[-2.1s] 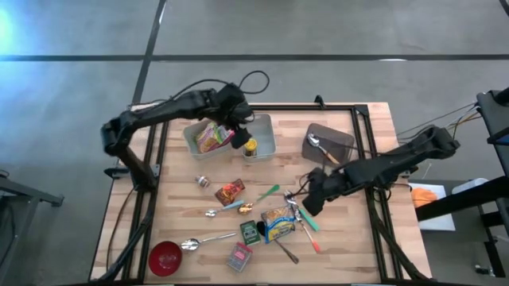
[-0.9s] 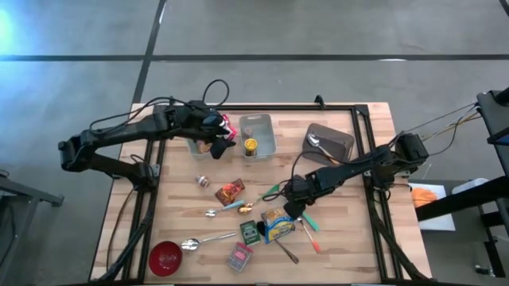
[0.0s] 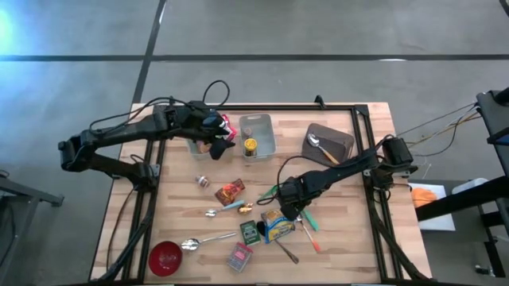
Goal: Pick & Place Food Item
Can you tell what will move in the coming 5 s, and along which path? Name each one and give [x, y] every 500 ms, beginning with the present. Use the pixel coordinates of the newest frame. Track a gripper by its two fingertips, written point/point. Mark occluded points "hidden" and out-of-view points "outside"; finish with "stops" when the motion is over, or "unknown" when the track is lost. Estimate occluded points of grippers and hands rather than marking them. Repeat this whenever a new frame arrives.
teal-handled silver spoon: [302, 212] [311, 188] [320, 161] [327, 140] [329, 150] [328, 150] [327, 151] [326, 155] stops
robot's left gripper: [229, 134]/[235, 145] [229, 134]/[235, 145] [237, 141]/[240, 152] [237, 144]/[240, 154] [237, 144]/[240, 154] [237, 144]/[240, 154] [237, 144]/[240, 154] [236, 144]/[240, 154] [236, 145]/[239, 155] [230, 150]/[234, 160] [225, 155]/[227, 167]
robot's right gripper: [298, 204]/[300, 202] [300, 195]/[300, 195] [316, 149]/[317, 149] [320, 132]/[320, 132] [322, 145]/[322, 145] [322, 150]/[322, 150] [319, 151]/[320, 150] [318, 155]/[319, 153] [313, 155]/[317, 149] [309, 152]/[312, 145] [282, 178]/[282, 169]

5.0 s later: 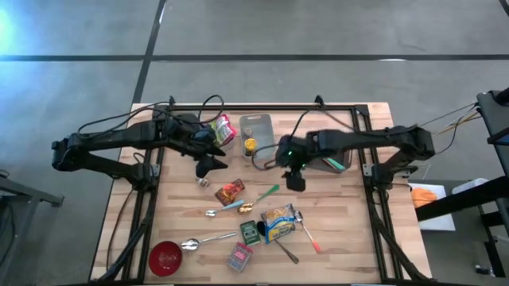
green-handled gold spoon: [259, 199] [259, 199] [259, 199] [260, 199] [262, 196] [272, 176] [302, 159] [326, 151] [327, 153] [323, 154] [322, 154]
red snack packet: [230, 191] [230, 191] [230, 191] [230, 187] [229, 170] stops
robot's left gripper: [225, 155]/[227, 167] [220, 158]/[222, 169] [217, 160]/[220, 170] stops
robot's right gripper: [282, 178]/[282, 169] [265, 191]/[263, 182] [265, 203]/[261, 195] [260, 200]/[260, 199] [264, 200]/[264, 200] [271, 178]/[271, 178] [314, 149]/[314, 149] [325, 149]/[325, 149] [326, 154]/[326, 154] [321, 156]/[321, 156] [322, 157]/[322, 157]

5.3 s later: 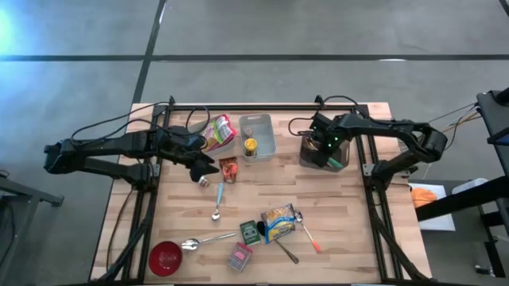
red snack packet: [229, 170] [229, 170] [229, 170] [229, 170] [229, 170] [229, 170] [231, 169] [232, 169] [234, 169] [237, 171] [240, 172]
robot's left gripper: [215, 162]/[219, 171] [215, 163]/[219, 171] [215, 163]/[219, 171] [213, 162]/[218, 170] [214, 167]/[224, 172] [220, 171]/[231, 175] [224, 174]/[235, 178] [227, 176]/[230, 177] [229, 178]/[229, 178] [230, 183]/[230, 183] [234, 180]/[234, 181]
robot's right gripper: [322, 156]/[323, 156] [320, 161]/[326, 155] [318, 158]/[325, 153] [308, 171]/[315, 165] [293, 182]/[301, 175] [289, 171]/[298, 163] [295, 165]/[304, 157] [295, 166]/[303, 158] [293, 170]/[303, 164] [272, 168]/[280, 164] [254, 163]/[261, 161]

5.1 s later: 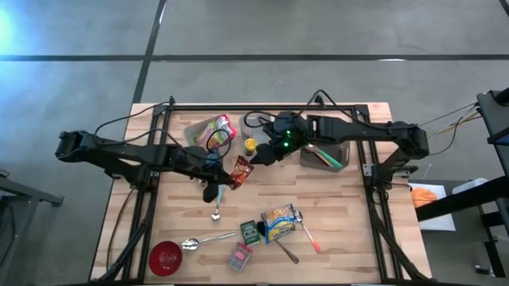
red snack packet: [240, 172] [242, 173] [244, 173] [247, 171] [248, 166] [254, 143] [259, 127] [261, 123] [259, 123] hidden [263, 130]
robot's left gripper: [234, 181]/[234, 181] [235, 181]/[235, 182] [238, 180]/[238, 181] [238, 178]/[238, 180] [236, 170]/[239, 186] [230, 166]/[232, 181] [237, 166]/[235, 181] [237, 165]/[236, 181] [237, 162]/[237, 178] [234, 166]/[235, 180] [233, 170]/[233, 185]
robot's right gripper: [251, 162]/[257, 160] [242, 166]/[248, 163] [244, 169]/[247, 167] [245, 167]/[245, 167] [246, 166]/[246, 166] [254, 141]/[254, 141] [265, 117]/[265, 117] [265, 118]/[265, 118] [260, 121]/[260, 121] [258, 123]/[258, 123] [263, 128]/[263, 128]

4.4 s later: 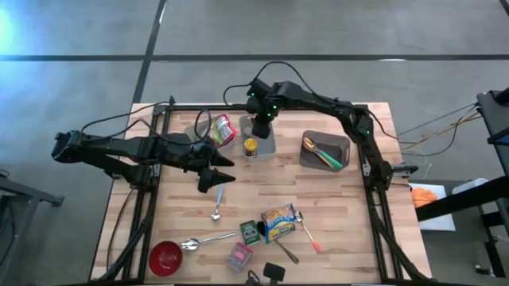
robot's left gripper: [234, 165]/[235, 180] [234, 168]/[233, 183] [233, 170]/[233, 185] [233, 170]/[232, 185] [229, 173]/[230, 187] [209, 169]/[212, 186] [209, 174]/[211, 192] [209, 179]/[212, 196] [199, 178]/[204, 194] [193, 194]/[198, 211] [214, 186]/[221, 201]
robot's right gripper: [258, 123]/[258, 123] [262, 127]/[262, 127] [262, 130]/[262, 130] [261, 133]/[262, 130] [262, 126]/[265, 118] [272, 123]/[276, 116] [282, 166]/[287, 158] [286, 202]/[292, 196] [283, 209]/[289, 204] [280, 209]/[286, 203] [279, 208]/[285, 203]

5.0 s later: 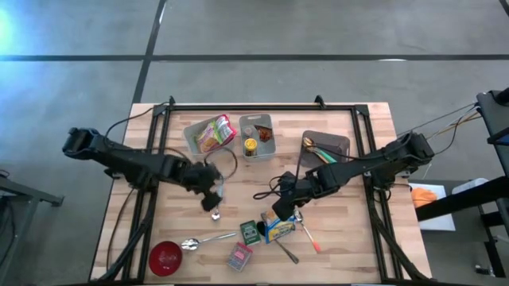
small blue-handled spoon: [218, 202] [218, 202] [217, 201] [212, 199] [214, 195] stops
small glass shaker: hidden hidden hidden hidden hidden [202, 181] [198, 182] [191, 185] [185, 191] [181, 194] [180, 195]
robot's left gripper: [214, 186]/[221, 201] [215, 189]/[224, 197] [217, 191]/[225, 198] [220, 191]/[221, 193] [228, 190]/[228, 190] [224, 181]/[224, 181] [217, 180]/[223, 185] [219, 177]/[226, 184] [208, 184]/[208, 194] [206, 181]/[203, 191] [201, 185]/[199, 191]

